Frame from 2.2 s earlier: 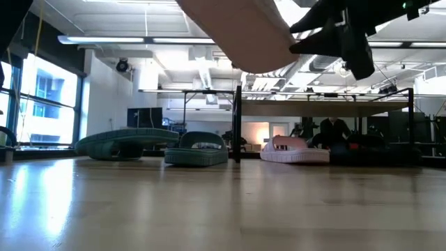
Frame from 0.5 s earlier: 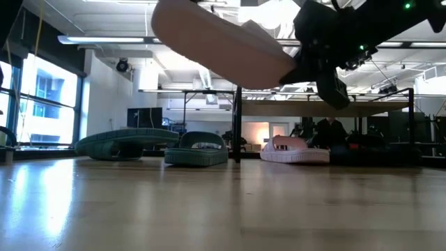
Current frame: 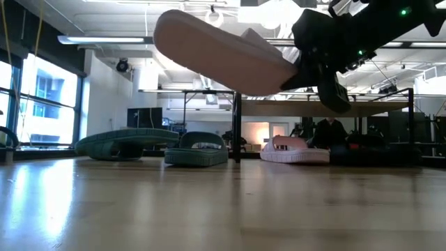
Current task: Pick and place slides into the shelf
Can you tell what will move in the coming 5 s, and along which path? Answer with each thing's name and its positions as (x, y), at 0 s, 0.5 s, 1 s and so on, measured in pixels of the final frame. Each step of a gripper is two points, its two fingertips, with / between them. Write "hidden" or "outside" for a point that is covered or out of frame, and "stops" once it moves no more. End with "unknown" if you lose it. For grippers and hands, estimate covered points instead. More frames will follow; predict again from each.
pink slide sandal: (224, 54) (216, 41) (215, 40) (215, 39) (214, 37) (211, 31) (213, 25) (218, 20) stops
robot's left gripper: outside (143, 10)/(123, 14) outside/(144, 4) (165, 20)/(144, 26) (167, 12)/(153, 20) (142, 2)/(134, 14) (127, 3)/(119, 10) outside/(149, 5) outside outside outside
robot's right gripper: (283, 84)/(282, 83) (275, 82)/(275, 81) (273, 81)/(273, 80) (273, 81)/(273, 80) (273, 81)/(273, 80) (269, 76)/(269, 75) (265, 70)/(265, 70) (265, 63)/(265, 63) stops

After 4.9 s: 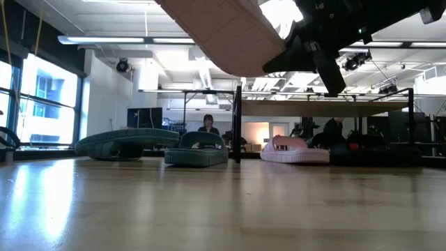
pink slide sandal: (217, 20) (215, 20) (208, 29) (233, 50) (258, 80) (265, 111) (269, 121) (266, 123) (262, 122) (260, 126) (259, 141)
robot's left gripper: outside outside outside outside (265, 37)/(265, 42) (269, 81)/(269, 85) (274, 91)/(272, 96) (267, 102)/(265, 106) (260, 103)/(258, 107) (263, 107)/(260, 111) (268, 132)/(264, 135)
robot's right gripper: (265, 65)/(264, 65) (264, 66)/(264, 62) (262, 58)/(264, 44) (292, 58)/(297, 37) (287, 25)/(291, 20) (325, 51)/(325, 51) (335, 91)/(335, 91) (336, 95)/(336, 95) (336, 95)/(336, 95) (336, 95)/(336, 95) (339, 97)/(339, 97)

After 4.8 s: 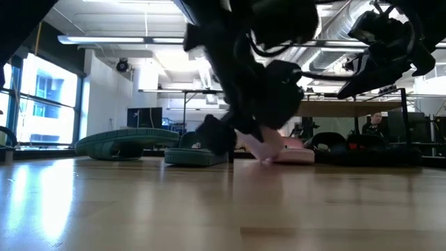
pink slide sandal: (259, 141) (258, 142) (258, 143) (257, 143) (256, 144) (256, 144) (255, 145) (253, 146) (251, 149) stops
robot's left gripper: (267, 127)/(264, 130) (265, 133)/(262, 136) (270, 132)/(263, 138) (276, 131)/(259, 148) (280, 113)/(263, 134) (262, 111)/(260, 117) (250, 120)/(250, 121) (244, 134)/(244, 134) (239, 149)/(239, 149) (242, 148)/(242, 148) (247, 132)/(246, 136)
robot's right gripper: (338, 97)/(338, 97) (340, 98)/(340, 98) (341, 100)/(341, 100) (336, 125)/(336, 125) (333, 129)/(333, 129) (328, 125)/(328, 125) (329, 126)/(329, 126) stops

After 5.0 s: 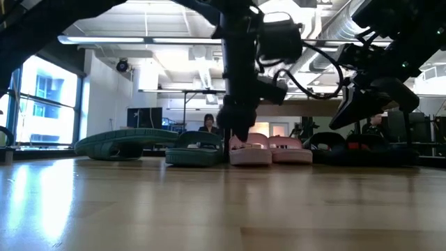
robot's left gripper: (247, 132)/(246, 136) (254, 89)/(251, 93) (252, 130)/(252, 130) (249, 159)/(249, 159) (250, 158)/(250, 158) (255, 156)/(255, 156) (255, 158)/(255, 158) (263, 157)/(263, 159) (246, 125)/(241, 129) (186, 96)/(175, 103) (175, 116)/(160, 135)

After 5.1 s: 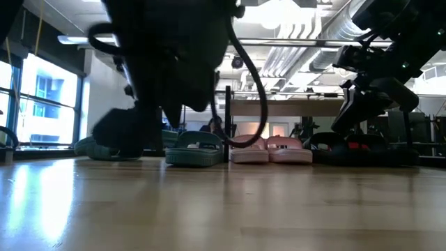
green slide sandal: (195, 150) (195, 150) (195, 150) (195, 150) (193, 144) (201, 96) hidden hidden (265, 47) (277, 50) (279, 61)
robot's left gripper: (178, 120)/(163, 142) (186, 140)/(176, 162) (193, 143)/(187, 165) (196, 155)/(194, 162) (190, 147)/(189, 150) (175, 73)/(174, 75) outside outside (263, 17)/(263, 19) (273, 34)/(273, 36) (285, 49)/(285, 51)
robot's right gripper: (332, 129)/(332, 129) (333, 130)/(333, 130) (333, 130)/(333, 130) (333, 130)/(333, 130) (333, 130)/(333, 130) (333, 130)/(333, 130) (333, 130)/(333, 130) (333, 130)/(333, 130) (342, 126)/(342, 126) (355, 50)/(355, 50) (368, 24)/(368, 24)

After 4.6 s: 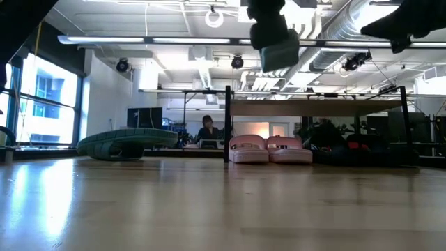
green slide sandal: (279, 50) (279, 64) (279, 77) (282, 84) (285, 89) stops
robot's left gripper: (277, 34)/(277, 35) (284, 55)/(285, 57) (288, 67)/(288, 69) (286, 76)/(286, 78) (288, 83)/(288, 85) (289, 84)/(290, 87) (289, 77)/(292, 93) (289, 45)/(290, 66) (235, 57)/(228, 75) (185, 107)/(171, 128) (137, 109)/(129, 132)
robot's right gripper: (360, 34)/(360, 34) (368, 26)/(368, 26) (368, 36)/(368, 36) (369, 39)/(369, 39) (369, 39)/(369, 39) (369, 39)/(369, 39) (370, 40)/(370, 40) (370, 40)/(370, 40) (367, 45)/(367, 45) (362, 56)/(362, 56) (362, 56)/(362, 56)

